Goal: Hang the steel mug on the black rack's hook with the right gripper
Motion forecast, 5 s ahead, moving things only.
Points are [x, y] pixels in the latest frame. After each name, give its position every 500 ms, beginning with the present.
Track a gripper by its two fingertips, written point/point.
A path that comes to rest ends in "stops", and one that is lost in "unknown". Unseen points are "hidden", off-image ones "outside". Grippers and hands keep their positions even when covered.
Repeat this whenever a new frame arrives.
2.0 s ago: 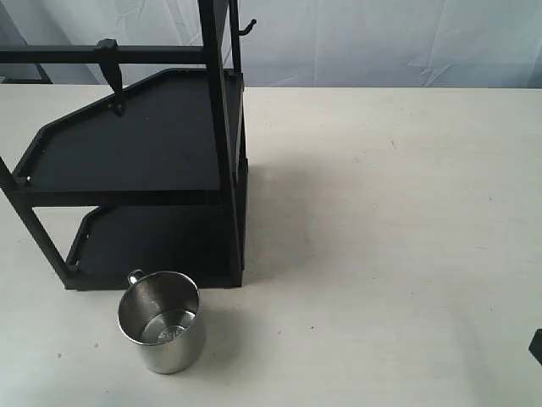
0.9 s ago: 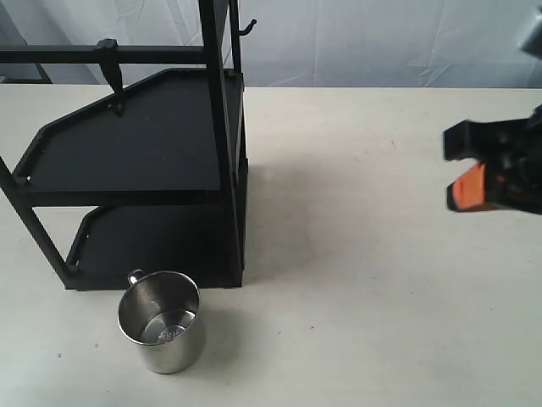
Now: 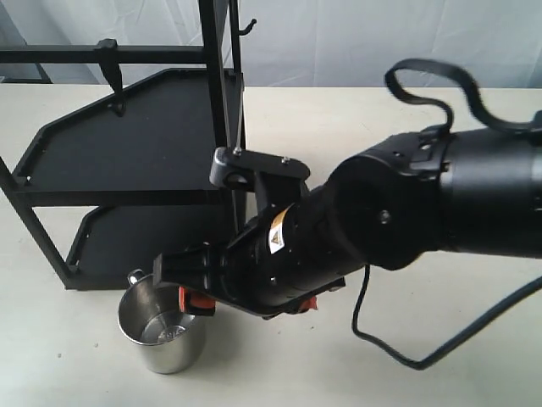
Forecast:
steel mug: [162, 322] [162, 322] [159, 327] [136, 341] [84, 300] [65, 219] [103, 202] [133, 165] [139, 173] [141, 173] [134, 175]
robot's right gripper: [182, 302]/[247, 300] [171, 298]/[231, 305] [159, 323]/[217, 327] [189, 340]/[193, 341] [133, 284]/[138, 285] [110, 225]/[115, 227] [156, 230]/[159, 232] [190, 186]/[193, 188] [191, 189]/[194, 192] [191, 198]/[194, 200] [185, 199]/[198, 208]

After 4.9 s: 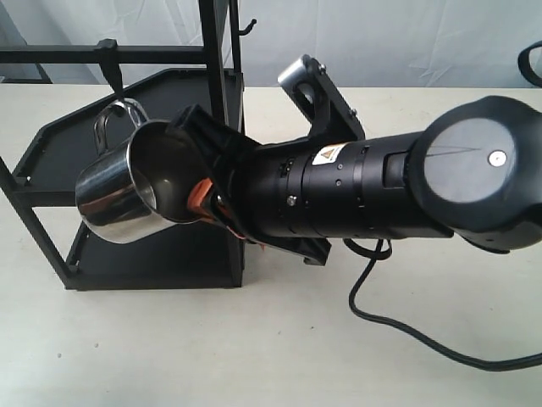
steel mug: [139, 178] [117, 163] [129, 170] stops
robot's right gripper: [190, 201]/[193, 204] [173, 190]/[210, 215] [257, 124]/[257, 124] [318, 116]/[318, 116] outside outside outside outside outside stops

